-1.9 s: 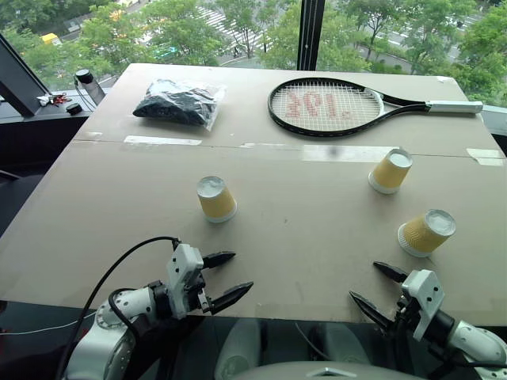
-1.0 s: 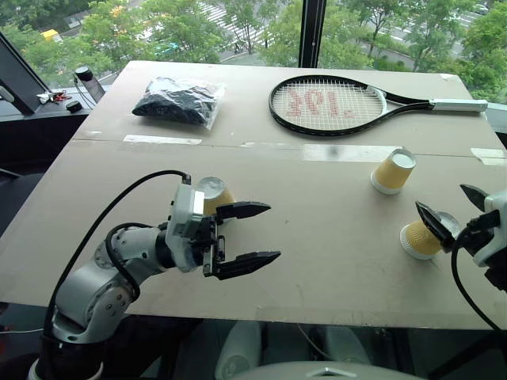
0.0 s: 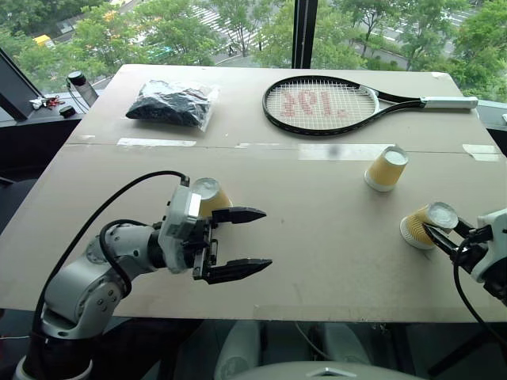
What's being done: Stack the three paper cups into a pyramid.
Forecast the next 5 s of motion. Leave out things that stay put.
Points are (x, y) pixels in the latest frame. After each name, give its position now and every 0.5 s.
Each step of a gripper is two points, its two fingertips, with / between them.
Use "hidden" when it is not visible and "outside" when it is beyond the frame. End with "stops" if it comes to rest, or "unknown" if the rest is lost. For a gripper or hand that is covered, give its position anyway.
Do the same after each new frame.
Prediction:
yellow paper cup: (428, 226) (358, 206) (327, 208) (319, 203) stops
left gripper: (266, 214)/(273, 260) (243, 227)/(254, 264) (231, 236)/(244, 273) (221, 238)/(235, 273) (186, 210)/(209, 232) (179, 180)/(203, 196) (201, 176)/(216, 188) (202, 181)/(217, 196) (196, 177)/(217, 196) (206, 174)/(225, 192) (215, 172)/(233, 189)
right gripper: (448, 217)/(422, 223) (376, 194)/(353, 207) (341, 192)/(322, 210) (330, 187)/(313, 206) (342, 183)/(322, 215) (355, 203)/(337, 246) (355, 218)/(336, 268) (357, 215)/(337, 264) (355, 215)/(334, 262) stops

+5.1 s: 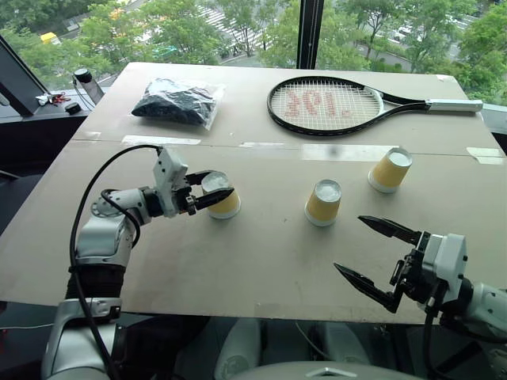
yellow paper cup: (221, 196) (261, 194) (281, 199) (289, 198) (291, 199) (290, 200) stops
yellow paper cup: (390, 170) (390, 170) (390, 170) (390, 170) (390, 170) (390, 170) (390, 170) (389, 170) (385, 168) (375, 163) (347, 155)
left gripper: (217, 172)/(234, 188) (259, 168)/(273, 190) (284, 173)/(295, 197) (294, 174)/(304, 198) (297, 175)/(303, 201) (282, 177)/(289, 204) (243, 189)/(249, 218) (216, 190)/(223, 220) (213, 194)/(223, 226) (207, 195)/(220, 227) (194, 212)/(204, 245)
right gripper: (357, 216)/(333, 263) (359, 217)/(333, 262) (362, 220)/(333, 263) (364, 222)/(334, 264) (370, 222)/(339, 263) (396, 219)/(362, 255) (415, 202)/(383, 232) (411, 155)/(378, 167) (401, 148)/(374, 156) (391, 139)/(367, 151) (358, 124)/(335, 147)

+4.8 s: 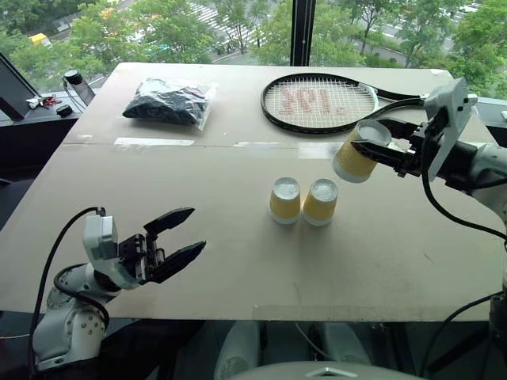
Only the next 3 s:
yellow paper cup: (361, 151) (326, 161) (313, 170) (310, 171) (308, 175) stops
left gripper: (195, 209)/(206, 241) (193, 216)/(200, 251) (191, 218)/(199, 251) (185, 204)/(189, 237) (182, 198)/(185, 230) (183, 196)/(185, 228) (183, 194)/(185, 226)
right gripper: (374, 120)/(350, 142) (334, 131)/(313, 155) (319, 139)/(299, 165) (315, 141)/(296, 167) (312, 142)/(292, 174) (328, 129)/(306, 168) (353, 125)/(330, 166)

